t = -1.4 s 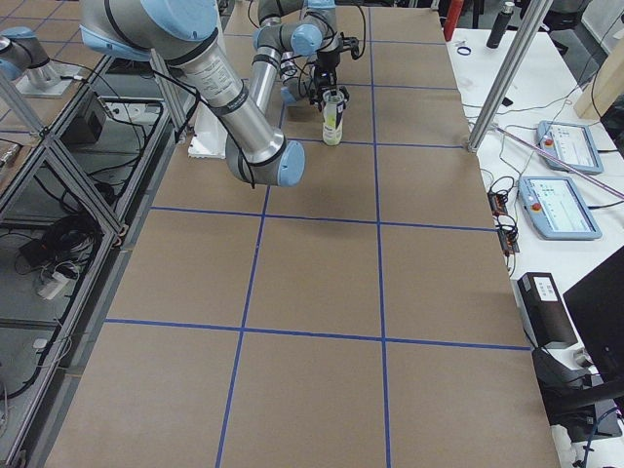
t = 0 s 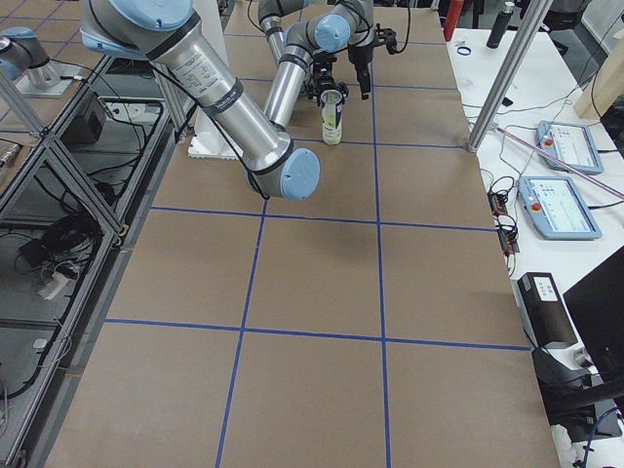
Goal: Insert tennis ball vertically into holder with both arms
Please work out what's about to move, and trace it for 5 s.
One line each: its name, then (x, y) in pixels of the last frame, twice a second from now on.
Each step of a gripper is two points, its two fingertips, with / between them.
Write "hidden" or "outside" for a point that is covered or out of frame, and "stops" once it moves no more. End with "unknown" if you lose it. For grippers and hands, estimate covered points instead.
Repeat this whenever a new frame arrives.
robot's left gripper: (343, 104)/(321, 106) (348, 94)/(325, 97) (368, 78)/(346, 83) (386, 59)/(368, 66) (396, 33)/(382, 42) (394, 8)/(383, 16) outside/(373, 8) outside/(357, 4) outside outside outside
robot's right gripper: (360, 82)/(365, 99) (365, 100)/(373, 116) (376, 138)/(387, 154) (379, 188)/(392, 208) (365, 240)/(379, 264) (344, 280)/(357, 309) (326, 298)/(336, 329) (323, 303)/(331, 335) (324, 301)/(332, 333) (331, 294)/(337, 326) (335, 291)/(340, 324)

